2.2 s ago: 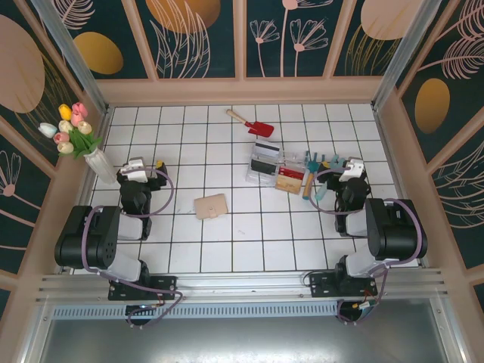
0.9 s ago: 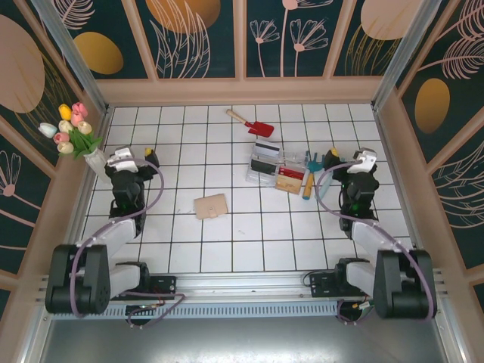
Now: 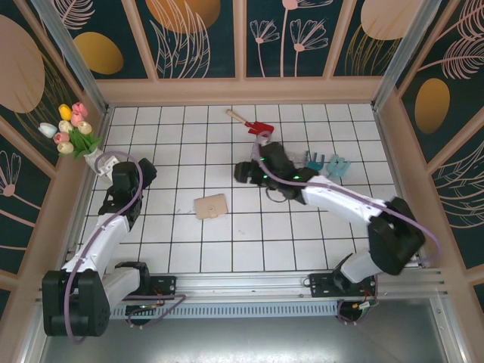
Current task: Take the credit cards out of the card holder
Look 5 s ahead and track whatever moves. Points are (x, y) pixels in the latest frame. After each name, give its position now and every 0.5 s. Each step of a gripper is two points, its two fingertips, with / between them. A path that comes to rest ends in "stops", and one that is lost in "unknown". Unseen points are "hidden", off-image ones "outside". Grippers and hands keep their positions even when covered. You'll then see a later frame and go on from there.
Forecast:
beige card holder: (211, 206) (211, 207) (213, 207) (228, 206) stops
robot's left gripper: (119, 177)/(139, 159) (122, 186)/(141, 167) (129, 186)/(150, 169) (162, 185)/(181, 175) (197, 190)/(209, 184) (208, 200)/(216, 196) (212, 205)/(218, 201) (214, 205)/(220, 201) (219, 203)/(221, 201) stops
robot's right gripper: (236, 171)/(257, 171) (205, 207)/(225, 202) (208, 210)/(227, 202) (227, 203)/(245, 199) (236, 197)/(244, 199) (228, 196)/(234, 198) (227, 195)/(235, 197) (227, 201)/(233, 202) (226, 201)/(232, 202) (223, 200)/(233, 201) (233, 198)/(239, 199)

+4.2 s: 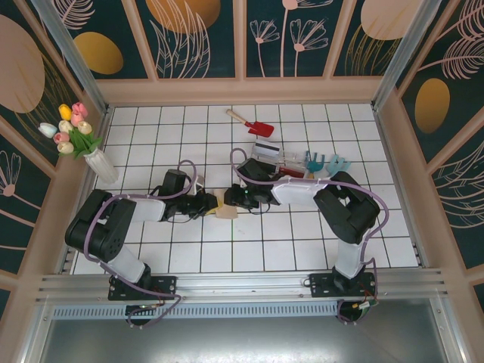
robot's left gripper: (220, 201)/(221, 200) (219, 199)/(221, 198) (219, 199)/(220, 198) (218, 200)/(221, 198) (205, 193)/(219, 185) (186, 193)/(198, 178) (180, 196)/(191, 181) (189, 199)/(198, 190) (202, 198)/(212, 189) (207, 202)/(218, 193) (212, 201)/(222, 193)
robot's right gripper: (225, 200)/(233, 201) (225, 199)/(233, 200) (240, 200)/(246, 201) (236, 198)/(241, 199) (239, 193)/(239, 193) (214, 191)/(215, 190) (223, 194)/(223, 194) (246, 196)/(246, 196) (252, 200)/(253, 200) stops

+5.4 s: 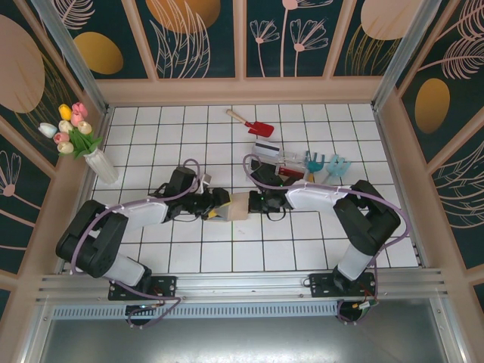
robot's left gripper: (223, 203)/(233, 195) (240, 197)/(250, 191) (240, 199)/(246, 195) (238, 195)/(240, 194) (213, 189)/(218, 186) (208, 198)/(210, 197) (209, 199)/(211, 198) (211, 199)/(212, 198) (210, 199)/(212, 198) (209, 201)/(211, 200) (217, 196)/(218, 195)
robot's right gripper: (252, 205)/(252, 205) (253, 199)/(258, 200) (252, 195)/(255, 195) (240, 196)/(240, 196) (232, 197)/(232, 197) (224, 201)/(225, 201) (223, 201)/(227, 201) (224, 202)/(226, 202) (225, 202)/(226, 202) (230, 203)/(231, 203) (229, 203)/(233, 204)

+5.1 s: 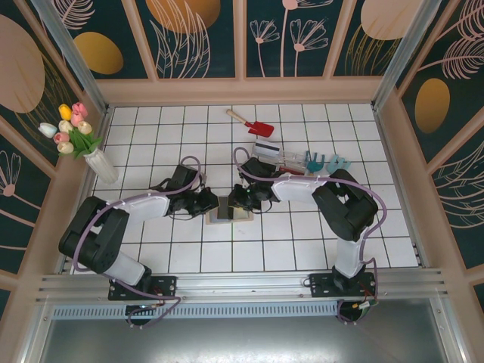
black credit card: (225, 208) (225, 208) (228, 207) (231, 206) (236, 193) (239, 176) (239, 166) (243, 160) (257, 152) (266, 151) (262, 159)
robot's left gripper: (218, 199)/(219, 198) (216, 201)/(218, 201) (216, 201)/(218, 201) (213, 201)/(220, 198) (209, 184)/(224, 175) (225, 167)/(232, 161) (233, 150)/(233, 150) (232, 147)/(232, 147) (208, 158)/(226, 151) (191, 167)/(213, 160) (186, 177)/(208, 170)
robot's right gripper: (229, 203)/(233, 204) (227, 204)/(231, 206) (229, 205)/(230, 205) (235, 203)/(235, 203) (240, 187)/(240, 187) (249, 168)/(249, 168) (248, 163)/(248, 163) (243, 154)/(243, 154) (255, 140)/(255, 140) (264, 143)/(264, 143) (256, 150)/(257, 150)

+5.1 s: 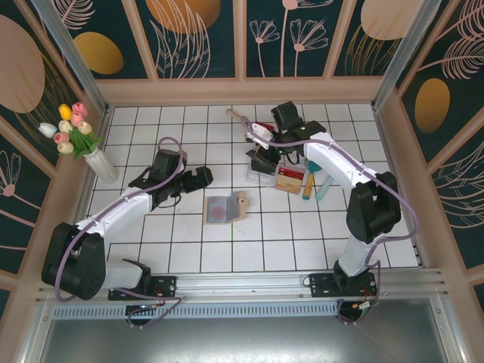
robot's left gripper: (186, 177)/(208, 170) (188, 179)/(209, 170) (194, 181)/(214, 172) (195, 184)/(215, 175) (195, 188)/(213, 179) (199, 195)/(215, 187) (206, 200)/(214, 196) (209, 201)/(217, 197) (209, 201)/(218, 197) (212, 202)/(218, 199) (215, 202)/(220, 200)
robot's right gripper: (256, 153)/(256, 152) (260, 157)/(260, 156) (260, 162)/(260, 161) (258, 156)/(259, 153) (259, 138)/(265, 133) (238, 155)/(246, 155) (223, 191)/(227, 192) (226, 200)/(232, 202) (228, 202)/(236, 204) (232, 204)/(238, 206) (231, 206)/(237, 208)

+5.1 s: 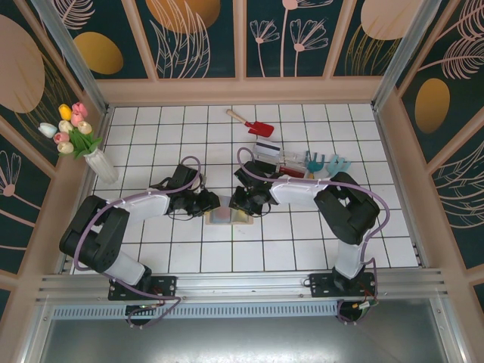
robot's left gripper: (215, 202)/(220, 199) (210, 201)/(217, 199) (213, 201)/(220, 198) (212, 201)/(219, 198) (212, 202)/(219, 199) (218, 201)/(225, 199) (226, 199)/(232, 196) (238, 201)/(245, 198) (238, 201)/(239, 201) (222, 192)/(228, 190) (211, 201)/(219, 198)
robot's right gripper: (231, 206)/(237, 208) (231, 206)/(236, 208) (231, 206)/(236, 208) (231, 206)/(237, 208) (231, 206)/(236, 208) (230, 206)/(236, 208) (238, 196)/(245, 199) (249, 182)/(259, 187) (243, 194)/(244, 195) (240, 201)/(241, 202) (241, 203)/(244, 205)

